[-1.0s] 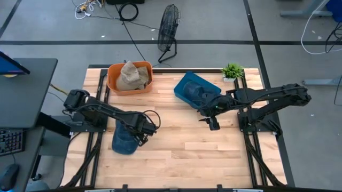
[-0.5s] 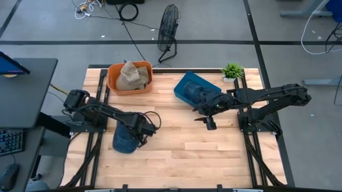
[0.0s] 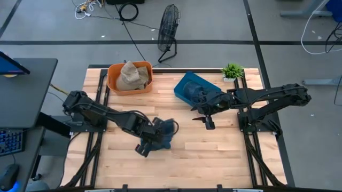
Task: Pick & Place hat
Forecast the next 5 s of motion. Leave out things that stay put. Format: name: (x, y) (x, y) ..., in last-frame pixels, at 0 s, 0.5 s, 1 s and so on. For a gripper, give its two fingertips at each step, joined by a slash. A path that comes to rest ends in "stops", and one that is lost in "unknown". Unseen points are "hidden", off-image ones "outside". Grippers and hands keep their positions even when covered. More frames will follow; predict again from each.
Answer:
blue denim cap: (159, 135) (160, 133) (162, 130) (164, 128) (164, 127) (164, 126) (164, 125) (168, 121) (173, 117) (181, 108) (190, 99)
robot's left gripper: (157, 140)/(157, 140) (163, 134)/(162, 135) (163, 134)/(162, 134) (164, 130)/(164, 130) (164, 130)/(163, 131) (164, 127)/(164, 127) (164, 128)/(164, 128) (167, 125)/(166, 126) stops
robot's right gripper: (193, 120)/(191, 111) (183, 126)/(180, 118) (172, 128)/(170, 120) (175, 128)/(173, 120) (172, 122)/(170, 113) (174, 120)/(173, 112) (174, 118)/(174, 113) (176, 115)/(176, 115) (180, 109)/(180, 108) (200, 84)/(200, 83) (204, 85)/(204, 85)

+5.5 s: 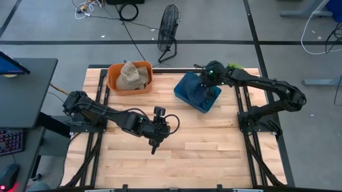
robot's left gripper: (168, 123)/(167, 127) (168, 120)/(168, 125) (168, 117)/(168, 121) (149, 102)/(149, 103) (141, 104)/(141, 104) (138, 100)/(138, 101) (135, 98)/(135, 98) (127, 96)/(127, 96) (127, 100)/(127, 100) (130, 104)/(130, 104) (132, 106)/(132, 106)
robot's right gripper: (200, 83)/(200, 83) (202, 85)/(203, 84) (204, 88)/(206, 83) (210, 78)/(211, 74) (225, 80)/(225, 80) (226, 85)/(226, 85) (234, 91)/(234, 91) (231, 93)/(231, 93) stops

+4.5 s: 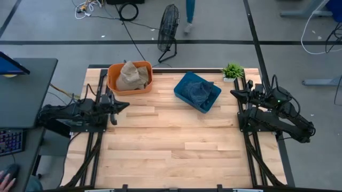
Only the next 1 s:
robot's right gripper: (229, 91)/(229, 91) (229, 93)/(229, 93) (221, 97)/(221, 97)

